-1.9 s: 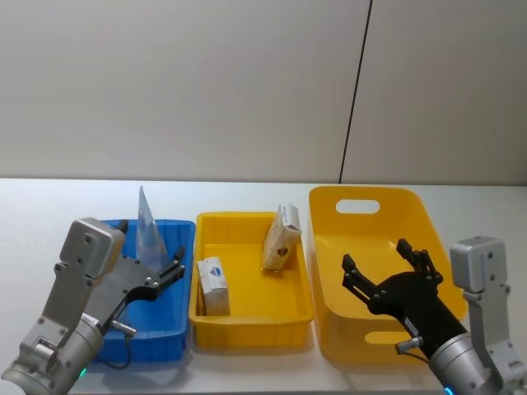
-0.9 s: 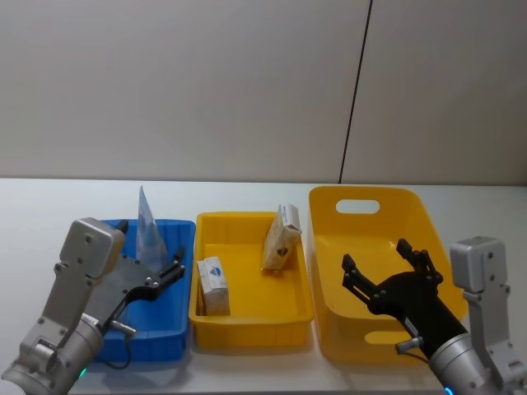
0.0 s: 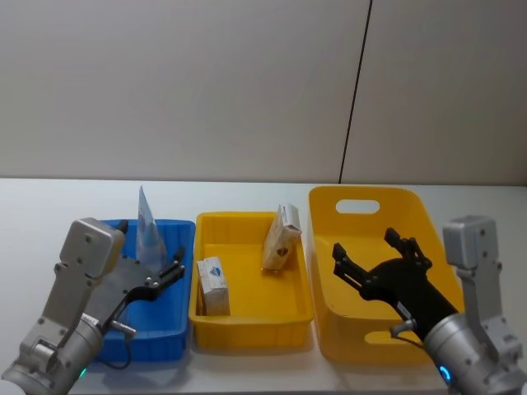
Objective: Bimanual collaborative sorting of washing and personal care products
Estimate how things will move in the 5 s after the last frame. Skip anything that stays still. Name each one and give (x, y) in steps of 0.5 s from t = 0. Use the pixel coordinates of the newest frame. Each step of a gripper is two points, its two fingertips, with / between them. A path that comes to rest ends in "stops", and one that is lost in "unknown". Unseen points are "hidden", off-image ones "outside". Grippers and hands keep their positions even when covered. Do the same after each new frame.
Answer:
robot's right gripper: (334, 247)/(385, 231) (289, 231)/(334, 219) (240, 250)/(283, 238) (211, 279)/(254, 261) (200, 288)/(242, 266) (197, 291)/(239, 269) (195, 289)/(237, 267) (190, 284)/(233, 263) (189, 285)/(232, 264) stops

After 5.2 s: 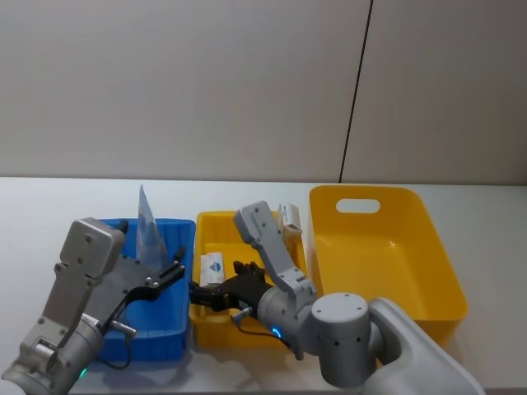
white soap box with blue logo: (213, 283) (216, 283) (220, 282) (223, 276) (227, 262) (271, 216) (330, 211) (391, 219) (404, 236) (366, 303) (358, 317)
robot's left gripper: (128, 224)/(181, 251) (128, 224)/(181, 251) (128, 224)/(181, 251) (128, 224)/(181, 251) (128, 224)/(181, 251) (128, 224)/(181, 251) (128, 224)/(181, 251) (128, 224)/(181, 251) (128, 224)/(181, 251) (127, 223)/(180, 250) (99, 197)/(156, 222)
robot's right gripper: (190, 285)/(232, 265) (199, 284)/(231, 269) (209, 281)/(225, 274) (209, 281)/(225, 274) (212, 260)/(228, 252) (258, 200)/(274, 193) (343, 193)/(360, 186) (391, 207)/(409, 202) (400, 210)/(423, 203) (392, 214)/(440, 200) (393, 215)/(441, 200)

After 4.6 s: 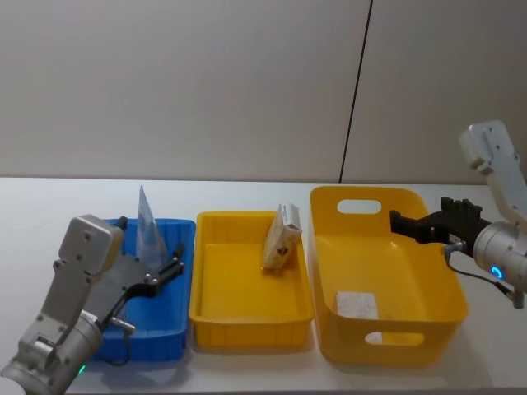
light blue and white cleanser tube: (107, 282) (107, 282) (107, 282) (107, 282) (107, 282) (109, 281) (118, 277) (128, 276) (134, 276) stops
robot's left gripper: (126, 219)/(179, 246) (88, 196)/(146, 218) (62, 223)/(121, 238) (71, 246)/(127, 259) (86, 253)/(140, 266) (97, 253)/(150, 269) (107, 249)/(157, 266) (118, 249)/(152, 261) (128, 253)/(142, 258) stops

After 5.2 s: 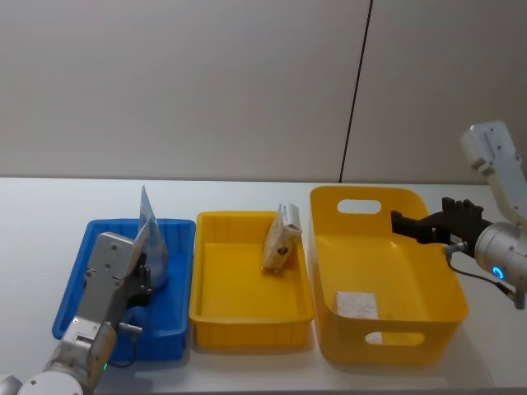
light blue and white cleanser tube: (134, 276) (131, 273) (120, 266) (106, 248) (113, 222) (126, 190) (165, 163) (205, 136) (239, 113) (255, 107) (260, 110)
robot's left gripper: (130, 254)/(141, 258) (129, 252)/(140, 256) (117, 244)/(128, 247) (100, 226)/(112, 229) (101, 200)/(114, 202) (108, 168)/(120, 168) (130, 140)/(141, 138) (172, 117)/(181, 113) (220, 99)/(227, 93) (236, 94)/(243, 88) (243, 93)/(252, 87)
robot's right gripper: (393, 215)/(442, 200) (393, 215)/(442, 200) (393, 215)/(442, 200) (393, 215)/(442, 200) (393, 215)/(442, 200) (393, 215)/(442, 200) (379, 208)/(426, 190) (344, 198)/(387, 173) (332, 203)/(372, 172) (346, 210)/(385, 173) (338, 204)/(376, 166)

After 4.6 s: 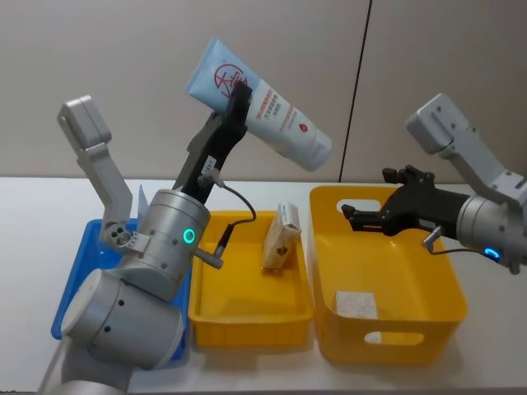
light blue and white cleanser tube: (258, 105) (261, 111) (263, 117) (262, 120) (258, 122) (253, 123) (249, 123) stops
robot's left gripper: (236, 93)/(244, 88) (246, 92)/(255, 87) (244, 101)/(255, 97) (242, 104)/(252, 101) (236, 106)/(247, 103) (232, 108)/(243, 105) (230, 107)/(241, 105) (229, 107)/(240, 104) (229, 106)/(240, 104) (229, 106)/(240, 103) (223, 106)/(252, 99)
robot's right gripper: (346, 209)/(384, 173) (337, 201)/(374, 163) (328, 191)/(365, 151) (307, 193)/(342, 152) (288, 190)/(320, 147) (265, 181)/(293, 135) (240, 176)/(266, 131) (234, 166)/(250, 139) (236, 161)/(245, 144) stops

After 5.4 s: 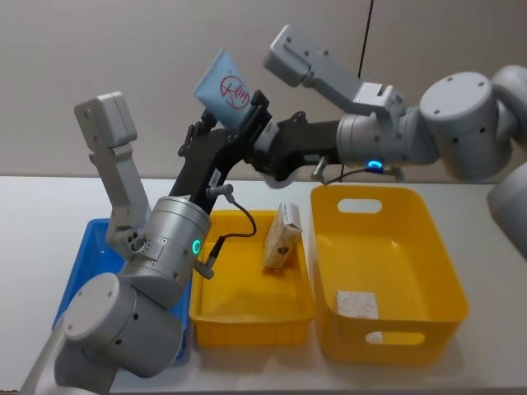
light blue and white cleanser tube: (248, 119) (301, 78) (335, 65) (340, 97) (354, 124) (375, 148) (387, 161) (395, 168) (379, 207) (362, 246) (365, 249)
robot's right gripper: (243, 153)/(250, 141) (297, 102)/(303, 92) (336, 84)/(342, 74) (333, 121)/(340, 112) (332, 171)/(341, 163) (365, 185)/(375, 177) (389, 188)/(400, 180) (396, 192)/(407, 184) (389, 199)/(416, 179) (383, 205)/(424, 174) (383, 205)/(424, 174)

